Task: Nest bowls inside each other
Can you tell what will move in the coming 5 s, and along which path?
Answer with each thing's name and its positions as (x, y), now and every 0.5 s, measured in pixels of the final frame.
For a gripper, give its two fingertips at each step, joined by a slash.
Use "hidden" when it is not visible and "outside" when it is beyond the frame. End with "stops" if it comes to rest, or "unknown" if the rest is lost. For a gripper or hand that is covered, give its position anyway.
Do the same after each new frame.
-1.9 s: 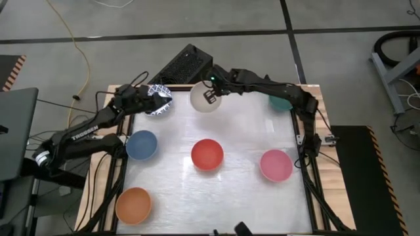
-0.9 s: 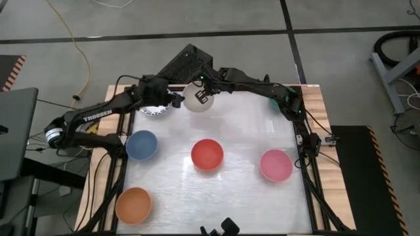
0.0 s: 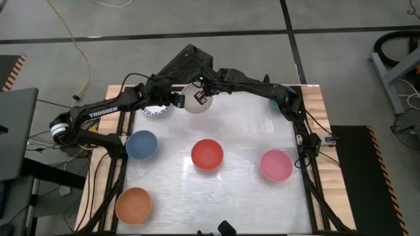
white bowl: (197, 98) (194, 99) (187, 100) (169, 96) (155, 93) stops
robot's left gripper: (180, 96)/(182, 97) (180, 97)/(180, 97) (176, 99)/(176, 99) (156, 96)/(156, 96) (142, 96)/(142, 96) (142, 95)/(142, 95) (144, 103)/(144, 103) (146, 106)/(146, 106) (145, 107)/(147, 104) (149, 105)/(154, 99) (165, 97)/(170, 93)
robot's right gripper: (205, 89)/(206, 89) (203, 91)/(204, 90) (198, 94)/(204, 88) (205, 84)/(211, 78) (206, 85)/(212, 78) (207, 87)/(212, 80) (206, 89)/(211, 82) (206, 89)/(211, 82) (207, 89)/(211, 82) (218, 86)/(224, 79) (249, 102)/(256, 97)

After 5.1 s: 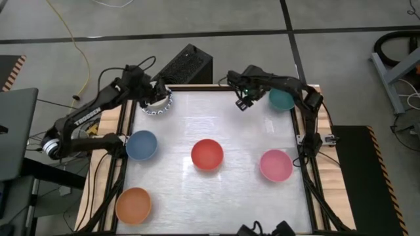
teal bowl: (282, 98) (282, 98) (282, 98) (278, 98) (256, 98) (235, 102) (223, 112) (217, 120) (215, 120) (212, 123) (212, 124)
robot's left gripper: (166, 96)/(171, 92) (167, 93)/(170, 90) (167, 92)/(170, 90) (167, 92)/(170, 90) (167, 92)/(171, 92) (176, 92)/(178, 100) (190, 100)/(190, 110) (198, 111)/(195, 119) (201, 118)/(196, 124) (203, 118)/(198, 124) (200, 123)/(199, 124)
robot's right gripper: (252, 104)/(259, 99) (264, 101)/(272, 97) (267, 102)/(274, 98) (268, 108)/(270, 107) (253, 109)/(253, 109) (231, 118)/(231, 118) (227, 129)/(227, 129) (224, 136)/(224, 136) (223, 134)/(223, 134) (223, 137)/(223, 137) (223, 139)/(222, 138)

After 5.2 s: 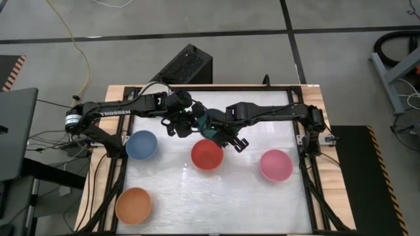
teal bowl: (212, 124) (213, 118) (209, 106) (192, 94) (164, 86) (155, 86) (155, 90) stops
robot's left gripper: (198, 125)/(198, 125) (198, 122)/(198, 122) (196, 118)/(196, 118) (188, 102)/(188, 102) (166, 100)/(166, 100) (158, 98)/(158, 98) (158, 102)/(158, 102) (158, 101)/(158, 103) (155, 98)/(157, 105) (157, 98)/(157, 98) (159, 101)/(159, 101)
robot's right gripper: (223, 139)/(223, 139) (217, 137)/(215, 133) (215, 128)/(212, 117) (223, 102)/(225, 90) (234, 93)/(237, 81) (235, 95)/(238, 83) (234, 95)/(237, 84) (236, 97)/(239, 85) stops

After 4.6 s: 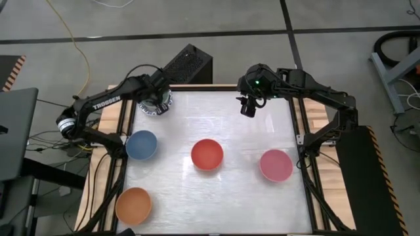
red bowl: (207, 155) (207, 155) (207, 155) (207, 155) (207, 155) (209, 153) (201, 109) (200, 100) stops
robot's left gripper: (159, 96)/(159, 96) (159, 102)/(159, 102) (165, 94)/(165, 94) (159, 94)/(161, 96) (156, 100)/(159, 105) (158, 103)/(160, 109) (164, 97)/(168, 101) (179, 97)/(182, 103) (187, 101)/(186, 109) (193, 101)/(190, 106) (188, 103)/(185, 109)
robot's right gripper: (236, 98)/(239, 87) (236, 98)/(239, 87) (231, 109)/(234, 99) (214, 134)/(218, 125) (213, 148)/(217, 139) (216, 140)/(216, 140) (210, 95)/(210, 95) (211, 83)/(211, 82) (213, 86)/(213, 86) (210, 88)/(210, 88) (211, 89)/(211, 89)

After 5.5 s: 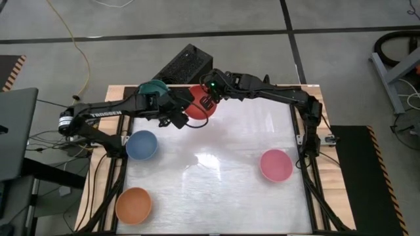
red bowl: (200, 102) (200, 105) (196, 104) (171, 93) (154, 85) (151, 83) (151, 88) (152, 90) (152, 91) stops
robot's left gripper: (189, 104)/(184, 108) (185, 109)/(185, 109) (184, 108)/(184, 108) (178, 105)/(178, 105) (158, 102)/(158, 102) (157, 95)/(157, 95) (161, 98)/(161, 98) (161, 102)/(161, 102) (160, 102)/(161, 103) (158, 98)/(161, 103) (151, 94)/(152, 95)
robot's right gripper: (208, 91)/(208, 91) (206, 94)/(207, 94) (202, 101)/(204, 97) (206, 92)/(210, 84) (228, 82)/(233, 74) (231, 83)/(235, 74) (233, 82)/(238, 74) (236, 85)/(240, 77) (236, 86)/(241, 78) stops

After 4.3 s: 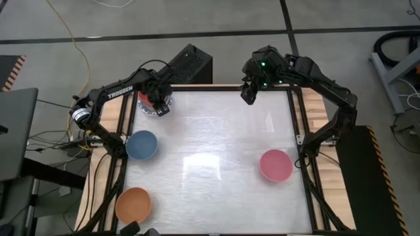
robot's left gripper: (158, 102)/(160, 106) (153, 94)/(156, 98) (152, 98)/(152, 98) (153, 105)/(153, 105) (154, 99)/(154, 99) (155, 106)/(155, 106) (158, 127)/(159, 129) (148, 141)/(152, 149) (146, 145)/(151, 154) (147, 149)/(152, 159) (145, 155)/(150, 162)

